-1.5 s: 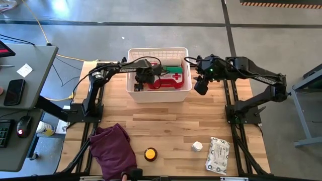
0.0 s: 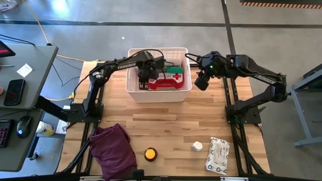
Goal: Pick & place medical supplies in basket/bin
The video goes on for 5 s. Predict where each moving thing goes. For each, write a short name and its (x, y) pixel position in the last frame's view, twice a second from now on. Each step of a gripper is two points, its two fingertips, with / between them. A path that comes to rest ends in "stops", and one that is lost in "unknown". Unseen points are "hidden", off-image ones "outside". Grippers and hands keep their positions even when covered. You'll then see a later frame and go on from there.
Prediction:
robot's left gripper: (142, 81)/(142, 82) (142, 80)/(142, 84) (139, 78)/(140, 85) (139, 77)/(140, 84) (139, 80)/(140, 89) (140, 81)/(141, 88) (140, 82)/(140, 83) (143, 74)/(144, 81) (139, 75)/(140, 85) (141, 76)/(142, 84) (141, 76)/(141, 81)

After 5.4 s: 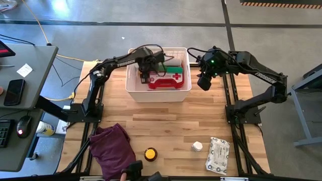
orange pill bottle with white cap: hidden (157, 62) (169, 59) (177, 36) (185, 19) (189, 17) (192, 20) (192, 21) (192, 22) (192, 22) (199, 20)
robot's left gripper: (142, 69)/(143, 75) (154, 60)/(156, 65) (168, 57)/(171, 59) (178, 33)/(180, 29) (184, 16)/(183, 9) (189, 20)/(188, 12) (190, 22)/(189, 14) (191, 23)/(190, 15) (191, 23)/(190, 16) (192, 26)/(192, 21) (189, 31)/(188, 28)
robot's right gripper: (198, 76)/(200, 71) (184, 67)/(186, 63) (184, 70)/(186, 65) (188, 43)/(192, 39) (191, 31)/(199, 24) (190, 28)/(201, 19) (186, 30)/(197, 21) (188, 28)/(199, 20) (190, 27)/(197, 21) (191, 26)/(198, 21) (200, 23)/(208, 18)

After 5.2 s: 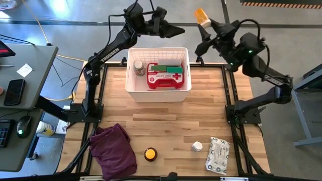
orange pill bottle with white cap: (203, 18) (189, 44) (174, 66) (162, 72) hidden hidden hidden hidden hidden (173, 73) (173, 73)
white plastic basket: (158, 74) (158, 74) (158, 74) (158, 74) (159, 74) (161, 74) (163, 74) stops
robot's left gripper: (186, 32)/(184, 30) (181, 34)/(181, 41) (161, 28)/(164, 36) (146, 25)/(150, 33) (145, 27)/(149, 35) (145, 27)/(149, 35) (146, 28)/(150, 36) (146, 29)/(150, 37) (146, 30)/(149, 38) (159, 46)/(161, 53) (168, 58)/(170, 68)
robot's right gripper: (201, 24)/(210, 19) (196, 57)/(200, 54) (172, 66)/(176, 63) (161, 74)/(165, 71) (166, 73)/(170, 71) (171, 75)/(175, 73) (171, 74)/(176, 72) (169, 71)/(175, 69) (168, 69)/(173, 67) (176, 57)/(182, 54) (197, 46)/(203, 43)

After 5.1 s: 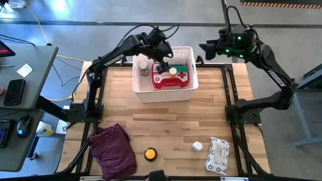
orange pill bottle with white cap: (173, 73) (173, 73) hidden hidden hidden hidden hidden hidden hidden (147, 73) hidden
robot's left gripper: (168, 57)/(171, 69) (171, 66)/(174, 75) (174, 64)/(177, 73) (173, 66)/(176, 74) (172, 69)/(175, 77) (173, 70)/(175, 76) (170, 70)/(172, 77) (160, 69)/(162, 75) (151, 67)/(153, 73) (147, 69)/(150, 75) (145, 75)/(147, 81)
robot's right gripper: (200, 45)/(206, 42) (198, 56)/(204, 52) (198, 61)/(203, 57) (199, 63)/(204, 59) (199, 63)/(205, 58) (199, 63)/(205, 58) (199, 62)/(206, 57) (201, 61)/(207, 55) (202, 60)/(208, 54) (203, 61)/(210, 55) (205, 57)/(211, 51)

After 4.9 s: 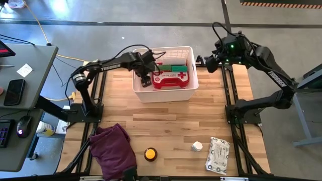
robot's left gripper: (145, 74)/(148, 80) (147, 75)/(148, 82) (147, 74)/(148, 81) (145, 70)/(146, 76) (145, 70)/(147, 77) (144, 69)/(146, 78) (145, 69)/(147, 77) (146, 66)/(149, 75) (150, 65)/(153, 71) (154, 74)/(156, 80) (155, 103)/(156, 109)
robot's right gripper: (205, 58)/(212, 52) (205, 55)/(211, 50) (204, 55)/(211, 50) (205, 55)/(211, 50) (205, 55)/(211, 50) (205, 55)/(211, 50) (205, 55)/(211, 50) (204, 55)/(211, 50) (204, 56)/(211, 50) (204, 61)/(209, 54) (206, 73)/(210, 67)

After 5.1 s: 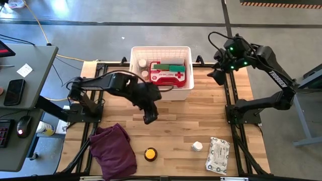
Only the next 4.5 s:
brown bottle with yellow cap: (150, 154) (150, 154) (150, 154) hidden hidden hidden hidden hidden (169, 84) (154, 70)
robot's left gripper: (156, 107)/(158, 114) (146, 121)/(150, 128) (146, 136)/(150, 149) (150, 142)/(154, 157) (148, 147)/(151, 162) (149, 145)/(151, 159) (150, 148)/(152, 157) (159, 124)/(161, 133) (162, 84)/(165, 94) (148, 61)/(151, 69)
robot's right gripper: (208, 75)/(211, 68) (218, 74)/(223, 68) (222, 74)/(228, 68) (225, 76)/(231, 71) (226, 75)/(232, 71) (227, 75)/(234, 70) (228, 74)/(234, 69) (228, 74)/(234, 69) (227, 70)/(233, 64) (225, 64)/(232, 58)

